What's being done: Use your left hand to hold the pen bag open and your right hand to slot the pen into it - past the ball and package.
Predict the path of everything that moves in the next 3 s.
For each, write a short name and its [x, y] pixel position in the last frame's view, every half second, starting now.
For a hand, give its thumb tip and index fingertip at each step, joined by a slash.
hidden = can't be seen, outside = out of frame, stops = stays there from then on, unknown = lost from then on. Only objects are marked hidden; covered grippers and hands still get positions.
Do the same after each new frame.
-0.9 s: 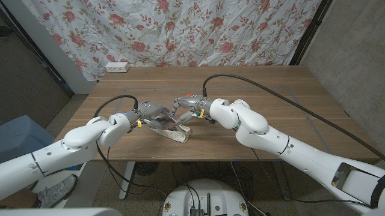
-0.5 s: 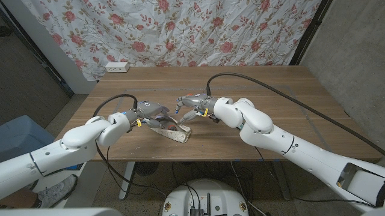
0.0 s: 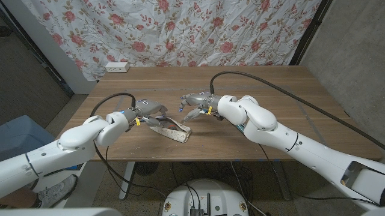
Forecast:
left robot hand: [163, 125]/[165, 116] [163, 123]/[164, 115] [163, 116]/[162, 109] [161, 107]/[162, 101] [162, 101]/[162, 95] [164, 97]/[165, 90] [168, 92]/[165, 86]
right robot hand: [182, 122]/[180, 111] [185, 119]/[183, 109] [187, 116]/[185, 106] [191, 110]/[189, 100] [196, 104]/[194, 95] [198, 97]/[199, 89] [202, 91]/[205, 84]

